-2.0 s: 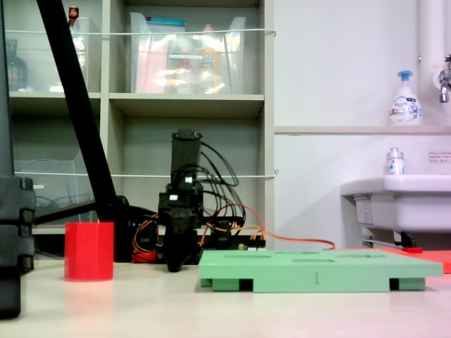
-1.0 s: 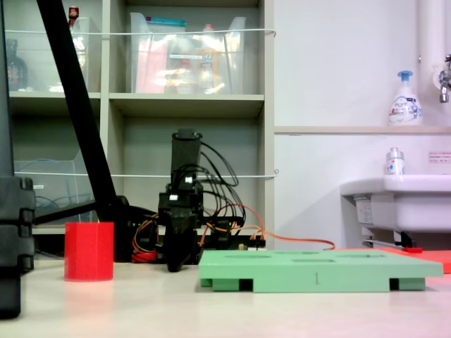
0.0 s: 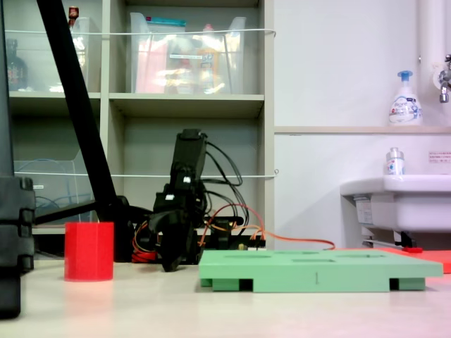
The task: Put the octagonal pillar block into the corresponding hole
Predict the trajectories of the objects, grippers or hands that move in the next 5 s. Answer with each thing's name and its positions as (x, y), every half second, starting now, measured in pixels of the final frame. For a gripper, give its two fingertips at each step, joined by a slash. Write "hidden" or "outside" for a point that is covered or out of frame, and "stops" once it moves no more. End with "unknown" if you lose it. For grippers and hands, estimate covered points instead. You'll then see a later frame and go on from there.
red octagonal block: (89, 251) (89, 251) (89, 251) (89, 251) (89, 251) (90, 251) (92, 250) (114, 236) (148, 213) (188, 198) (249, 211)
black robot gripper: (166, 270)/(172, 270) (149, 208)/(177, 212) (126, 161)/(177, 178) (94, 162)/(165, 195) (67, 198)/(145, 229) (58, 215)/(134, 242) (62, 224)/(126, 244) (86, 215)/(144, 229) (124, 195)/(179, 204) (166, 181)/(219, 186) (223, 196)/(276, 198)

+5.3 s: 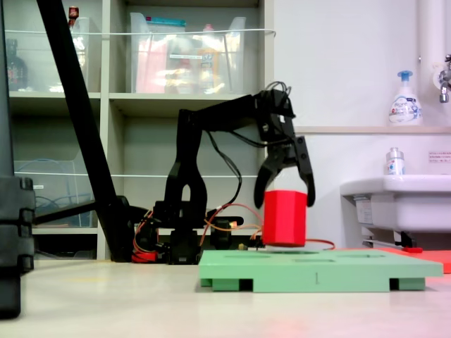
red octagonal block: (285, 218) (295, 225) (298, 237) (299, 246) stops
black robot gripper: (258, 206)/(310, 205) (268, 213)/(320, 211) (272, 223)/(323, 224) (267, 226)/(326, 234) (255, 208)/(326, 224) (233, 126)/(301, 158) (170, 108)/(188, 120) (176, 228)/(183, 229) (181, 265)/(187, 265) (181, 270)/(187, 270) (183, 270)/(188, 270)

